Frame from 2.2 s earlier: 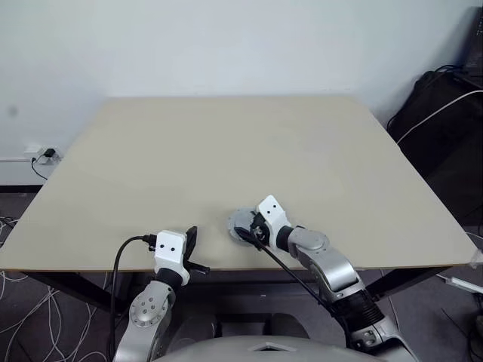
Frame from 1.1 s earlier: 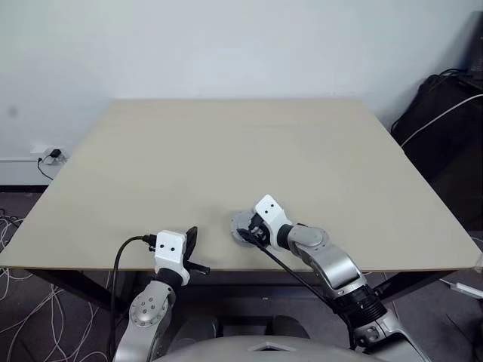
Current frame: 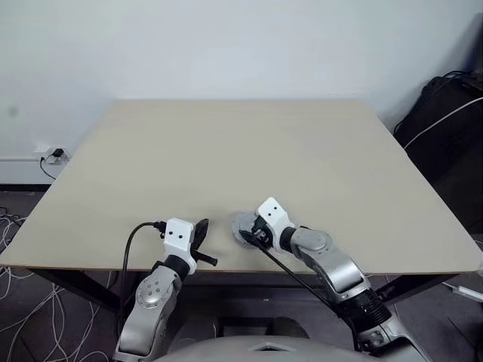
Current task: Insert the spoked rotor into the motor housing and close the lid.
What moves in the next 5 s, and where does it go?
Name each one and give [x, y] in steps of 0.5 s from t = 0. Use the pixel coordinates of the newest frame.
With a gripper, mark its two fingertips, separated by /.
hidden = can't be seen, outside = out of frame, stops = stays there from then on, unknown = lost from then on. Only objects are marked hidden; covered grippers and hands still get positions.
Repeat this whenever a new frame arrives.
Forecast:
gray round motor housing with lid: [250, 229] [250, 229] [250, 229] [250, 230] [250, 230] [251, 230] [251, 230] [248, 230] [244, 231] [242, 230] [239, 231]
left gripper: [208, 219]/[200, 227] [216, 213]/[208, 221] [226, 213]/[218, 220] [235, 216]/[227, 222] [244, 220]/[237, 225] [247, 220]/[240, 225] [248, 220]/[240, 225] [245, 220]/[238, 226] [244, 221]/[237, 226] stops
right gripper: [239, 231]/[259, 216] [239, 231]/[260, 218] [240, 232]/[262, 219] [242, 233]/[264, 220] [243, 234]/[266, 222] [250, 235]/[268, 229] [254, 228]/[262, 236] [251, 226]/[258, 236] [250, 224]/[256, 237] [249, 226]/[255, 237] [248, 231]/[253, 239]

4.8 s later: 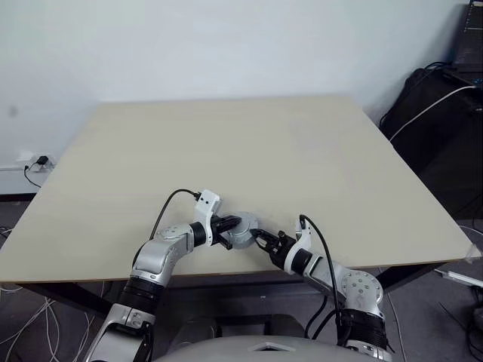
gray round motor housing with lid: [240, 230] [238, 231] [237, 225] [234, 208] [218, 216] [213, 227] [210, 230] [202, 222] [175, 187] [172, 176] [175, 186]
left gripper: [241, 219]/[235, 225] [232, 211]/[226, 218] [214, 205]/[209, 215] [197, 222]/[195, 232] [201, 222]/[198, 234] [205, 221]/[201, 233] [206, 223]/[203, 233] [198, 215]/[195, 224] [171, 178]/[170, 188] [169, 167]/[169, 178] [176, 170]/[174, 182]
right gripper: [250, 230]/[254, 238] [248, 231]/[253, 239] [247, 226]/[252, 234] [245, 210]/[248, 220] [231, 217]/[235, 227] [226, 227]/[231, 237] [224, 228]/[230, 238] [226, 226]/[235, 234] [231, 233]/[250, 227] [236, 221]/[260, 208] [238, 222]/[261, 209]

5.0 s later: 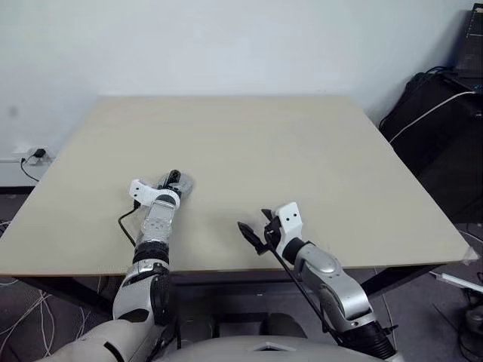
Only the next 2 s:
left gripper: [176, 170]/[174, 182] [149, 231]/[176, 216] [139, 226]/[172, 219] [136, 214]/[172, 211] [143, 210]/[177, 210]
right gripper: [238, 222]/[261, 209] [242, 223]/[267, 212] [274, 208]/[305, 203] [284, 210]/[315, 208] [285, 210]/[316, 210]

